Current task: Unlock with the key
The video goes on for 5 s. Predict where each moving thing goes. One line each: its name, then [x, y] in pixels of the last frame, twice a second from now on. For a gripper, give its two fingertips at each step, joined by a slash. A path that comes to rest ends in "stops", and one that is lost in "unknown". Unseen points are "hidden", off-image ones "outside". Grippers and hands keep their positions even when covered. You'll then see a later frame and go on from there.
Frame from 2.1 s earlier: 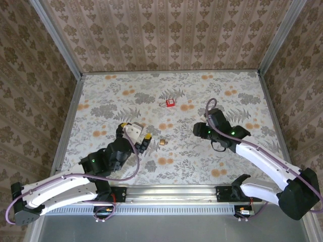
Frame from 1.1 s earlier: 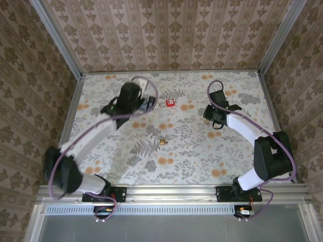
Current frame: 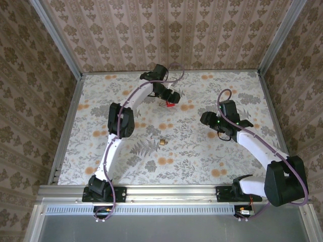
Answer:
red padlock: [169, 103] [169, 103] [169, 105] [170, 106] [171, 107] [171, 108] [170, 109] [171, 116] [174, 125] [177, 135] [177, 135]
robot's left gripper: [166, 97]/[177, 101] [166, 100]/[177, 101] [166, 105]/[179, 104] [169, 109]/[183, 111] [165, 110]/[180, 113] [166, 110]/[174, 112] [168, 111]/[173, 112] [165, 124]/[169, 126] [172, 138]/[176, 141] [166, 124]/[180, 135] [146, 117]/[162, 124]
robot's right gripper: [203, 118]/[211, 122] [204, 117]/[212, 121] [205, 117]/[213, 121] [205, 118]/[214, 122] [205, 117]/[211, 121] [204, 117]/[209, 120] [204, 118]/[209, 122] [206, 119]/[210, 122] [209, 122]/[214, 126] [210, 124]/[217, 128] [207, 119]/[209, 120]

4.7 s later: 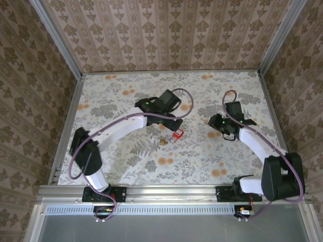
robot's left gripper: [160, 113]/[176, 123] [148, 121]/[162, 127] [149, 122]/[162, 128] [148, 121]/[160, 126] [168, 129]/[177, 138] [171, 132]/[180, 142] [176, 132]/[183, 144] [178, 133]/[182, 140] [179, 136]/[179, 136] [177, 139]/[177, 139] [178, 142]/[178, 142]
robot's right gripper: [210, 122]/[215, 125] [206, 119]/[210, 121] [209, 122]/[209, 122] [205, 116]/[205, 116] [199, 119]/[199, 119] [190, 126]/[190, 126] [185, 128]/[185, 128] [183, 129]/[183, 129] [182, 131]/[182, 131] [187, 126]/[193, 123] [179, 137]/[183, 132]

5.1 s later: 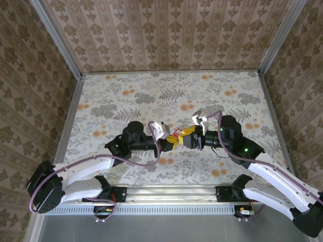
red padlock: [177, 135] [177, 135] [177, 135] [177, 135] [177, 135] [177, 135] [177, 135] [177, 135] [177, 135] [173, 135] [170, 134]
small metal key: [178, 141] [179, 140] hidden hidden [186, 133] [190, 133] [194, 134] stops
robot's left gripper: [178, 142]/[178, 142] [179, 142]/[179, 143] [179, 142]/[179, 142] [179, 138]/[180, 144] [166, 121]/[176, 133] [162, 117]/[170, 121] [170, 129]/[179, 136] [171, 133]/[179, 139] [174, 131]/[181, 137] [173, 132]/[178, 136] [170, 125]/[174, 129]
robot's right gripper: [179, 137]/[182, 133] [179, 135]/[180, 133] [179, 137]/[180, 135] [179, 137]/[180, 135] [185, 132]/[186, 131] [193, 129]/[194, 129] [199, 131]/[199, 131] stops

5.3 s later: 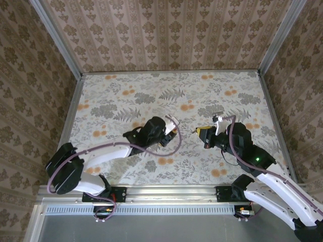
red padlock: [172, 133] [175, 133] [177, 133] [179, 134] [179, 134] [178, 134] [176, 134] [175, 134] [174, 135] [171, 135] [169, 134]
small metal key: [194, 132] [191, 131] [188, 131] [186, 131] [185, 131] [184, 131] [182, 132] [182, 130] [180, 132] [176, 132] [174, 132]
robot's left gripper: [169, 126]/[174, 131] [176, 130]/[180, 136] [177, 131]/[180, 137] [176, 131]/[180, 137] [176, 131]/[180, 137] [175, 131]/[179, 138] [173, 132]/[177, 138] [172, 132]/[176, 138] [171, 134]/[175, 140] [169, 133]/[173, 139] [169, 134]/[173, 140]
robot's right gripper: [198, 129]/[199, 129] [190, 127]/[190, 127] [190, 127]/[190, 127] [189, 129]/[189, 129] [188, 129]/[188, 129] [187, 130]/[187, 130] [184, 130]/[184, 130] [185, 129]/[185, 129] [182, 130]/[182, 130] [179, 130]/[179, 130] [177, 133]/[177, 132]

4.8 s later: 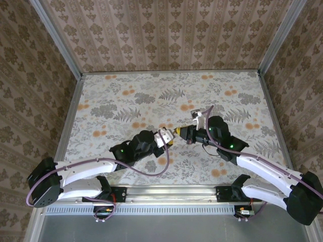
red padlock: [169, 134] [170, 135] [173, 133] [176, 131] [175, 129] [175, 128] [175, 129] stops
small metal key: [174, 132] [174, 133] [179, 132] [184, 131] [184, 131] [184, 131] [184, 131] [184, 131] [185, 130] [186, 130] [188, 130]
robot's left gripper: [168, 134]/[172, 139] [169, 134]/[172, 140] [177, 129]/[180, 136] [175, 127]/[176, 133] [174, 127]/[174, 132] [177, 127]/[175, 131] [177, 127]/[176, 131] stops
robot's right gripper: [177, 131]/[177, 130] [176, 133]/[176, 133] [184, 132]/[187, 131] [192, 129]/[196, 128] [190, 132]/[195, 132] [187, 131]/[192, 130] [186, 131]/[190, 130] [185, 129]/[190, 129] [185, 129]/[189, 129] [184, 128]/[189, 127] [190, 120]/[195, 124]

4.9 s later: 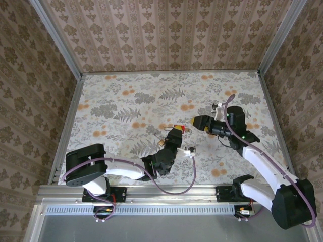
red padlock: [177, 129] [180, 129] [182, 129] [182, 129] [182, 129] [183, 129] [186, 127] [188, 127] [188, 128] stops
robot's left gripper: [179, 127]/[178, 131] [181, 127]/[181, 131] [184, 127]/[184, 131] [184, 127]/[184, 130] [184, 127]/[184, 130] [184, 127]/[184, 132] [177, 125]/[179, 131] [162, 115]/[167, 123] [172, 128]/[174, 134] [176, 126]/[178, 131] [178, 128]/[180, 134]
robot's right gripper: [190, 121]/[196, 124] [188, 124]/[191, 131] [187, 128]/[188, 133] [187, 129]/[188, 132] [187, 128]/[188, 131] [189, 129]/[190, 132] [192, 127]/[193, 129] [193, 127]/[194, 130] [193, 128]/[195, 130] [193, 131]/[194, 133] [192, 131]/[193, 133]

